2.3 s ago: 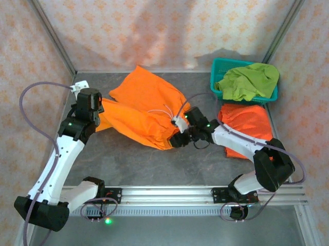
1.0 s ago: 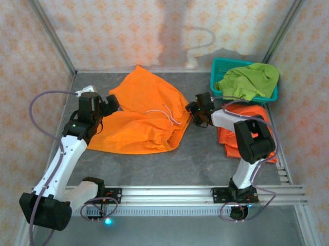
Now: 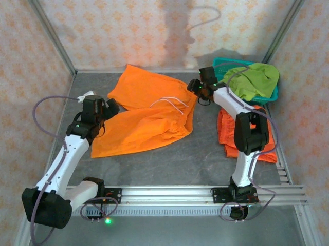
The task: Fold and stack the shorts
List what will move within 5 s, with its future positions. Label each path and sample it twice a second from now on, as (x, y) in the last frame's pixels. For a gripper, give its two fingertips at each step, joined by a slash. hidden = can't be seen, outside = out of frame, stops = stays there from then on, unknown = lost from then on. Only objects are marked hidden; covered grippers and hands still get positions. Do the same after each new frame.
bright orange shorts: (144, 112) (144, 112) (144, 112) (145, 113) (147, 115) (149, 116) (149, 115) (150, 115) (149, 111) (149, 108) (150, 107)
robot's left gripper: (94, 113)/(112, 104) (90, 128)/(104, 115) (95, 137)/(108, 125) (97, 143)/(111, 131) (97, 145)/(111, 133) (91, 143)/(103, 131) (95, 158)/(103, 148) (102, 153)/(103, 152) (96, 135)/(96, 135) (82, 107)/(82, 107) (87, 84)/(87, 84)
robot's right gripper: (190, 88)/(198, 92) (172, 111)/(183, 113) (182, 127)/(187, 127) (188, 124)/(188, 124) (194, 145)/(194, 145) (193, 140)/(193, 140) (194, 133)/(194, 133) (195, 133)/(195, 133) (197, 127)/(197, 127) (199, 112)/(199, 112) (200, 112)/(200, 112)

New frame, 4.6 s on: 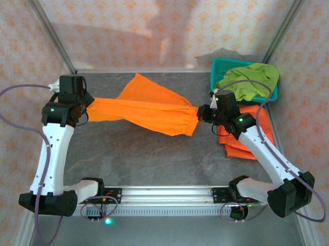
bright orange shorts: (149, 107) (151, 107) (152, 108) (155, 109) (156, 109) (153, 112) (149, 118) (147, 120) stops
robot's left gripper: (80, 99)/(80, 99) (93, 79)/(93, 79) (111, 74)/(111, 74) (111, 72)/(127, 64) (120, 94)/(134, 84) (124, 116)/(138, 107) (113, 134)/(128, 124) (108, 115)/(124, 107) (105, 112)/(122, 106) (106, 113)/(123, 108) (107, 114)/(123, 109)
robot's right gripper: (199, 112)/(199, 112) (200, 113)/(200, 113) (203, 114)/(203, 115) (208, 110)/(216, 120) (184, 104)/(193, 113) (192, 114)/(202, 124) (188, 112)/(200, 119) (189, 102)/(208, 102) (199, 94)/(218, 95) (187, 109)/(202, 110) (184, 117)/(194, 118)

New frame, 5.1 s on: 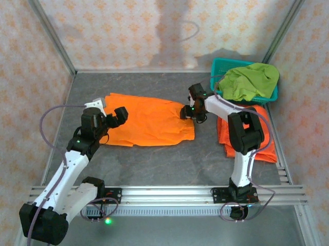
bright orange shorts: (147, 120) (146, 120) (147, 121) (160, 121) (175, 121) (192, 117) (188, 116) (185, 118) (181, 122) (177, 123) (177, 122)
robot's left gripper: (107, 114)/(123, 109) (107, 115)/(124, 109) (107, 115)/(124, 109) (107, 115)/(124, 109) (112, 116)/(128, 111) (115, 116)/(132, 112) (132, 119)/(147, 116) (150, 124)/(154, 123) (159, 129)/(160, 128) (161, 127)/(162, 127) (146, 125)/(158, 122)
robot's right gripper: (183, 118)/(193, 119) (182, 120)/(189, 121) (186, 119)/(187, 119) (200, 110)/(201, 110) (211, 99)/(211, 99) (219, 88)/(219, 88) (210, 87)/(211, 86) (203, 91)/(204, 90) (190, 98)/(191, 97) (175, 108)/(176, 108) (156, 99)/(170, 101)

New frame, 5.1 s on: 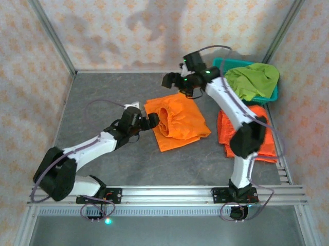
bright orange shorts: (177, 121) (177, 121) (177, 121) (178, 121) (170, 122) (171, 122) (171, 124) (169, 125) stops
robot's left gripper: (142, 121)/(156, 117) (153, 104)/(164, 99) (162, 111)/(166, 109) (159, 105)/(159, 105) (145, 118)/(146, 118) (146, 104)/(157, 99) (150, 117)/(162, 108) (162, 124)/(172, 115) (155, 131)/(168, 123) (155, 131)/(168, 123) (150, 124)/(164, 118)
robot's right gripper: (163, 87)/(177, 92) (175, 104)/(189, 112) (185, 104)/(199, 113) (186, 108)/(200, 117) (186, 121)/(200, 130) (180, 109)/(193, 119) (170, 130)/(182, 141) (186, 117)/(200, 125) (185, 123)/(198, 127) (184, 124)/(190, 126) (188, 126)/(188, 126)

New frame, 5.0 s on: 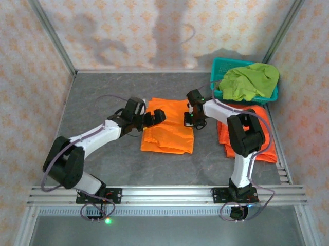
bright orange shorts: (168, 126) (199, 123) (222, 125) (234, 122) (242, 122) (249, 125) (252, 126) stops
lime green shorts: (249, 81) (249, 81) (249, 81) (249, 81) (249, 81) (249, 81) (249, 81) (249, 81) (248, 81) (241, 76) (221, 73)
robot's left gripper: (150, 123)/(164, 117) (148, 117)/(163, 112) (148, 118)/(163, 114) (148, 118)/(163, 114) (148, 118)/(163, 114) (148, 116)/(164, 112) (149, 115)/(164, 112) (147, 116)/(163, 113) (144, 118)/(160, 115) stops
robot's right gripper: (189, 126)/(189, 126) (216, 113)/(216, 113) (233, 107)/(233, 107) (244, 103)/(244, 103) (256, 106)/(256, 106) (269, 117)/(272, 117) (250, 104)/(272, 108) (231, 84)/(249, 87) (242, 90)/(243, 90) (239, 71)/(239, 71) (204, 39)/(204, 39)

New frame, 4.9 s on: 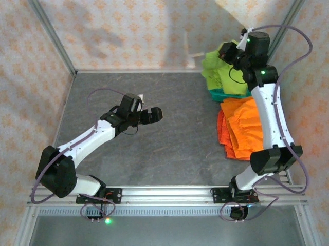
lime green shorts: (228, 68) (190, 94) (152, 120) (151, 119) (151, 119) (150, 119) (158, 110) (132, 98) (105, 87) (140, 104) (165, 117)
robot's left gripper: (145, 118)/(160, 114) (140, 117)/(156, 113) (121, 114)/(138, 108) (121, 115)/(137, 107) (131, 97)/(145, 91) (141, 93)/(149, 92) (136, 80)/(136, 80) (115, 43)/(115, 43) (87, 25)/(87, 25) (128, 29)/(129, 29) (157, 70)/(167, 72)
robot's right gripper: (221, 48)/(222, 48) (179, 38)/(179, 38) (181, 83)/(195, 83) (176, 96)/(190, 94) (172, 96)/(181, 95) (177, 104)/(178, 104) (182, 97)/(182, 97) (155, 90)/(156, 90) (113, 92)/(114, 92) (169, 98)/(170, 99) (201, 135)/(214, 142)

